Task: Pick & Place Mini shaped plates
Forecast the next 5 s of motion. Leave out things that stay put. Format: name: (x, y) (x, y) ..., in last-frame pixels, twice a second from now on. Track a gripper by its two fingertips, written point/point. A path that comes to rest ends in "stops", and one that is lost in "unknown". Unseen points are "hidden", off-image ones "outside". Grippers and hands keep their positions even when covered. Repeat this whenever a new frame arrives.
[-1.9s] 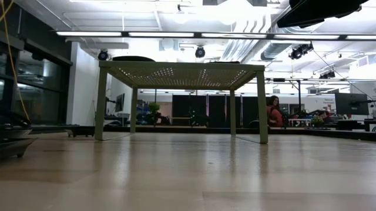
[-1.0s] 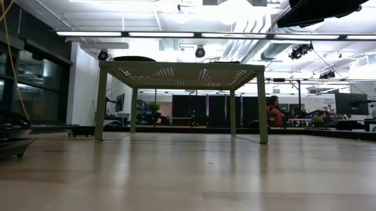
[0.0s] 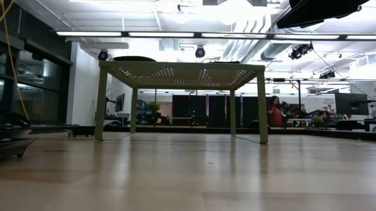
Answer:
dark square mini plate: hidden hidden hidden hidden (172, 2) (180, 13) (187, 12) (186, 12) (188, 13) (190, 15) (191, 15)
robot's left gripper: outside outside outside outside outside outside (173, 1)/(173, 1) (173, 0)/(173, 0) (173, 0)/(173, 0) (176, 4)/(176, 4) (178, 2)/(178, 2)
robot's right gripper: (282, 23)/(277, 25) (282, 23)/(277, 25) (282, 22)/(277, 25) (258, 6)/(255, 8) (222, 4)/(225, 5) (202, 7)/(206, 12) (201, 15)/(205, 21) (199, 10)/(203, 16) (198, 14)/(202, 20) (197, 19)/(201, 24) (197, 21)/(201, 26)

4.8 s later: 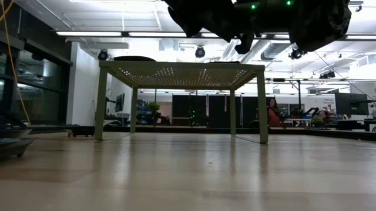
robot's left gripper: (177, 2)/(177, 2) (178, 2)/(178, 2) (179, 2)/(179, 2) (182, 2)/(182, 2) (180, 2)/(180, 2) (180, 2)/(180, 2) (180, 2)/(180, 2) (182, 2)/(182, 2) (184, 2)/(184, 2) (187, 1)/(188, 1) outside
robot's right gripper: (197, 19)/(201, 24) (198, 22)/(200, 24) (199, 24)/(199, 24) (198, 25)/(198, 25) (196, 24)/(198, 26) (198, 32)/(208, 39) (196, 25)/(206, 33) (198, 23)/(203, 28) (201, 26)/(201, 26) stops

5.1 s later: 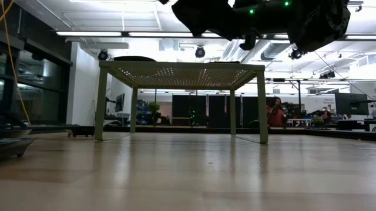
dark square mini plate: (194, 15) (205, 9) (224, 6) (226, 17) (227, 37) (228, 47) (227, 51) (226, 56) (223, 61) stops
robot's left gripper: outside outside outside outside/(125, 8) (120, 16)/(119, 26) (115, 31)/(113, 42) (114, 33)/(112, 44) (113, 34)/(112, 44) (113, 34)/(112, 45) (107, 39)/(106, 49) (98, 62)/(96, 70)
robot's right gripper: (201, 25)/(201, 25) (209, 18)/(209, 18) (228, 12)/(228, 12) (230, 25)/(230, 25) (231, 49)/(231, 49) (236, 55)/(236, 55) (237, 58)/(237, 58) (235, 62)/(236, 63) (234, 61)/(238, 65) (235, 33)/(238, 38) (256, 2)/(257, 7)

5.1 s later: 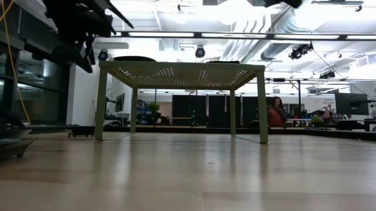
robot's left gripper: (95, 63)/(93, 70) (85, 60)/(79, 61) (84, 65)/(82, 65) (81, 80)/(81, 78) (85, 97)/(86, 94) (74, 123)/(76, 119) (76, 129)/(78, 127) (75, 130)/(78, 128) stops
robot's right gripper: (262, 2)/(263, 6) (277, 26)/(277, 31) (285, 8)/(282, 15) outside/(287, 2) outside outside outside outside outside outside/(285, 1) (287, 0)/(283, 7)

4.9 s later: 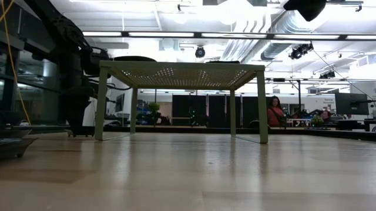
dark footed mini plate: (81, 131) (81, 131) (81, 131) (83, 131) (82, 123) (80, 114) (87, 95) (109, 64) (133, 58) (156, 57) (173, 53)
robot's left gripper: (76, 132)/(79, 131) (76, 132)/(79, 131) (76, 132)/(79, 131) (79, 134)/(81, 133) (81, 133)/(81, 133) (78, 123)/(78, 123) (84, 90)/(84, 90) (104, 62)/(104, 62) (132, 59)/(132, 59) (153, 59)/(153, 59) (170, 56)/(170, 56)

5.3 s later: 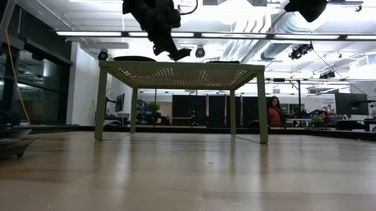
dark footed mini plate: (180, 55) (183, 57) (185, 60) hidden hidden hidden hidden hidden hidden hidden hidden
robot's left gripper: (176, 56)/(176, 56) (181, 60)/(181, 60) (181, 63)/(181, 63) (181, 65)/(181, 62) (171, 50)/(170, 47) (126, 31)/(122, 28) (59, 27)/(52, 23) (21, 77)/(7, 76) (19, 101)/(5, 99) (16, 108)/(2, 105) (15, 117)/(1, 115)
robot's right gripper: (289, 2)/(285, 9) (289, 3)/(285, 10) (290, 4)/(286, 11) (291, 6)/(287, 13) (291, 6)/(287, 13) (292, 10)/(288, 16) stops

